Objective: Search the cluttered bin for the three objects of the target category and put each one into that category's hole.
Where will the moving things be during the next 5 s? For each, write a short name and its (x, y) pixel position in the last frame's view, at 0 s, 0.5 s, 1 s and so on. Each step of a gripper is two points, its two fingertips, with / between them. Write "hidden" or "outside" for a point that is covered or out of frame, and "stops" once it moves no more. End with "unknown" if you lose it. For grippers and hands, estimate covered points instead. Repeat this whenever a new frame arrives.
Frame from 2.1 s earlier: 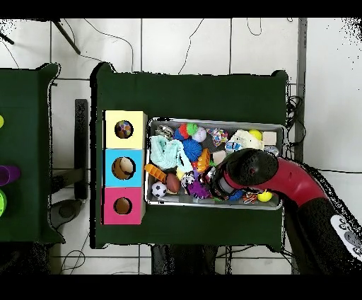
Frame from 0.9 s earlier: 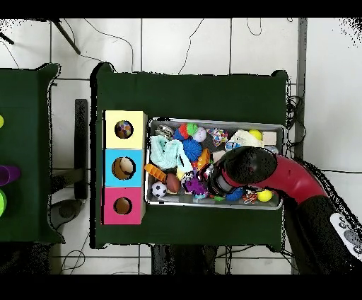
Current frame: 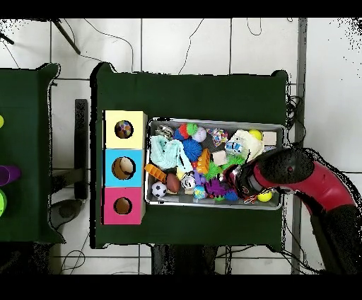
purple spiky rubber toy: (215, 187) (218, 185) (223, 181) (223, 179) (222, 178) hidden hidden (222, 174) stops
gripper: (224, 187)/(224, 187) (227, 184)/(227, 184) (221, 179)/(229, 188) (219, 178)/(227, 186) (212, 179)/(220, 187) (205, 179)/(213, 186) (206, 178)/(213, 185) (207, 178)/(215, 186) (207, 169)/(216, 176) (208, 158)/(216, 166) (208, 155)/(217, 162)

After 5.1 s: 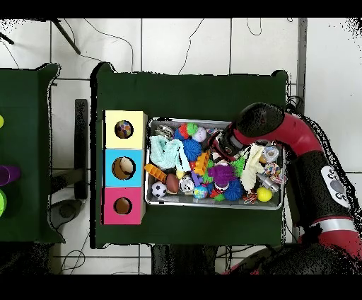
gripper: (209, 154)/(217, 161) (207, 147)/(216, 155) (207, 140)/(216, 148) (208, 133)/(217, 141) (212, 129)/(220, 136) (226, 111)/(234, 117) (229, 104)/(238, 109) (211, 115)/(219, 122) (204, 114)/(212, 121) (205, 118)/(214, 125) (211, 116)/(221, 122)

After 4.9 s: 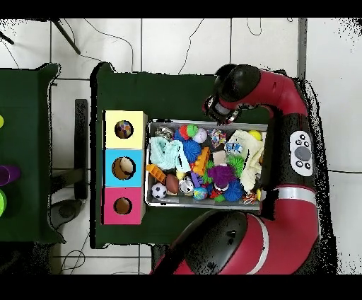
gripper: (210, 118)/(220, 123) (214, 116)/(223, 121) (214, 119)/(224, 125) (213, 124)/(223, 130) (209, 130)/(220, 135) (208, 135)/(219, 141) (217, 141)/(226, 146) (221, 145)/(231, 150) (214, 146)/(224, 150) (208, 148)/(218, 152) (209, 145)/(219, 150)

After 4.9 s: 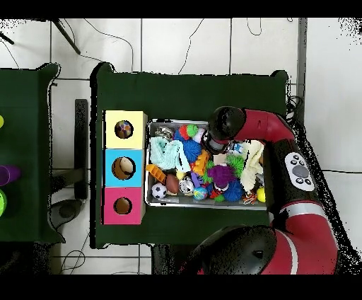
gripper: (208, 147)/(218, 152) (213, 140)/(222, 145) (215, 137)/(224, 141) (215, 136)/(224, 141) (214, 137)/(223, 141) (214, 136)/(223, 141) (219, 138)/(219, 138) stops

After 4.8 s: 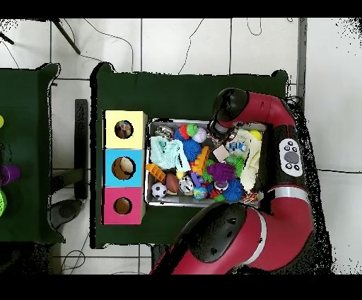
multicoloured patterned packet: (218, 136) (218, 136) (218, 136) (218, 136) (219, 135) (219, 134) (219, 134) (219, 131) (217, 128) (216, 126) (208, 124)
gripper: (220, 139)/(220, 139) (220, 139)/(220, 139) (222, 139)/(222, 139) (222, 139)/(222, 139) (223, 137)/(223, 137) (226, 131)/(226, 131) (225, 133)/(225, 133) (222, 128)/(222, 128) (220, 123)/(220, 123) (220, 121)/(220, 121) (213, 119)/(213, 119)

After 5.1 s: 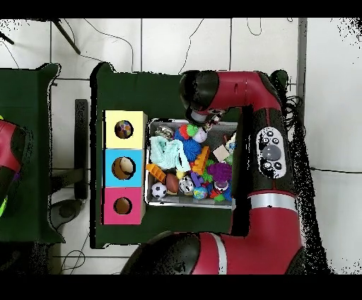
multicoloured patterned packet: (206, 123) (194, 122) (187, 120) (177, 117) (167, 114) (163, 112) (162, 108) (150, 103) (140, 99) (144, 96) (149, 93)
gripper: (210, 118)/(210, 118) (193, 118)/(193, 118) (187, 118)/(187, 118) (181, 114)/(181, 114) (167, 111)/(167, 111) (163, 109)/(163, 109) (165, 103)/(165, 103) (156, 104)/(156, 104) (146, 101)/(146, 101) (147, 97)/(147, 97) (150, 96)/(150, 96)

